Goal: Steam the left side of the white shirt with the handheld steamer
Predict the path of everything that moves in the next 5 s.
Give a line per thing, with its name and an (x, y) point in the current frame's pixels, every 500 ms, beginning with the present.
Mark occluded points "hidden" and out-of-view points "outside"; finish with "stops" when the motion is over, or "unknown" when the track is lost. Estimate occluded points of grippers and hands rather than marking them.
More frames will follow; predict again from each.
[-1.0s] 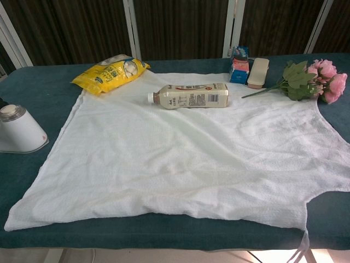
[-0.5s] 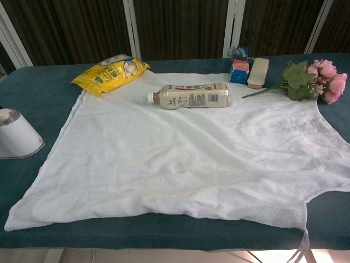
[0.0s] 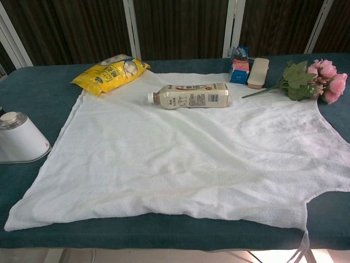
white handheld steamer: (11, 139) (17, 125) (22, 83) (80, 86) (125, 119) (126, 130) (101, 114) (107, 118) (127, 146) (132, 148) (115, 122)
robot's left hand: outside outside outside (61, 84) (112, 113) (115, 125) (82, 106) (99, 109) (113, 137) (119, 140) (104, 118)

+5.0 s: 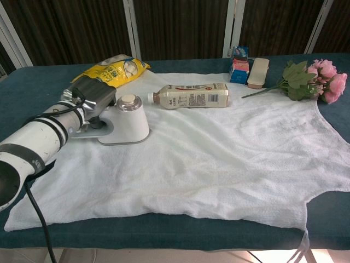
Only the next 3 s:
white handheld steamer: (115, 122) (102, 114) (101, 126) (82, 121) (44, 101) (52, 118) (54, 120)
robot's left hand: (104, 118) (80, 100) (98, 119) (69, 118) (29, 100) (44, 123) (54, 120)

